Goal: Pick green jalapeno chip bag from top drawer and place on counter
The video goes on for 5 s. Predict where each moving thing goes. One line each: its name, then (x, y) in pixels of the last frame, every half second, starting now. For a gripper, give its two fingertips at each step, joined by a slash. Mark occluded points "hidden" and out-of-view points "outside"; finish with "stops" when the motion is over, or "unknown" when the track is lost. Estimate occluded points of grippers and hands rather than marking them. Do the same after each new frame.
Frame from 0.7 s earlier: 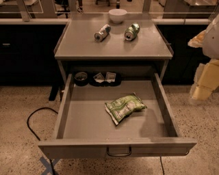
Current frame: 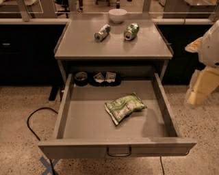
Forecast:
robot gripper: (189, 106)/(186, 49) (176, 109)/(173, 58) (163, 113)/(160, 67) (152, 116)/(151, 76) (147, 121)/(147, 83) (142, 123)/(144, 88) (140, 121)/(144, 90) (137, 123)/(141, 92) (135, 123)/(137, 94) (133, 120)/(134, 97) (133, 112)/(134, 102)

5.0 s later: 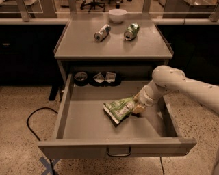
green jalapeno chip bag: (123, 109) (120, 96) (116, 79) (112, 62) (114, 47) (115, 42) (123, 38) (136, 35) (142, 37) (145, 43) (145, 45)
robot gripper: (133, 112)/(134, 102) (131, 96)/(131, 88) (127, 78)/(127, 71) (124, 61)/(124, 53) (126, 48)/(126, 40) (126, 44)/(127, 35) (134, 40)/(135, 32) (145, 37)/(146, 31) (151, 39)/(152, 34) (152, 45)/(153, 39) (152, 48)/(153, 42)

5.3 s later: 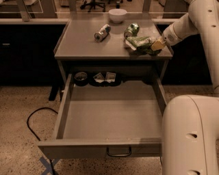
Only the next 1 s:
robot gripper: (152, 48)/(153, 42) (151, 49)/(153, 42) (149, 53)/(153, 41)

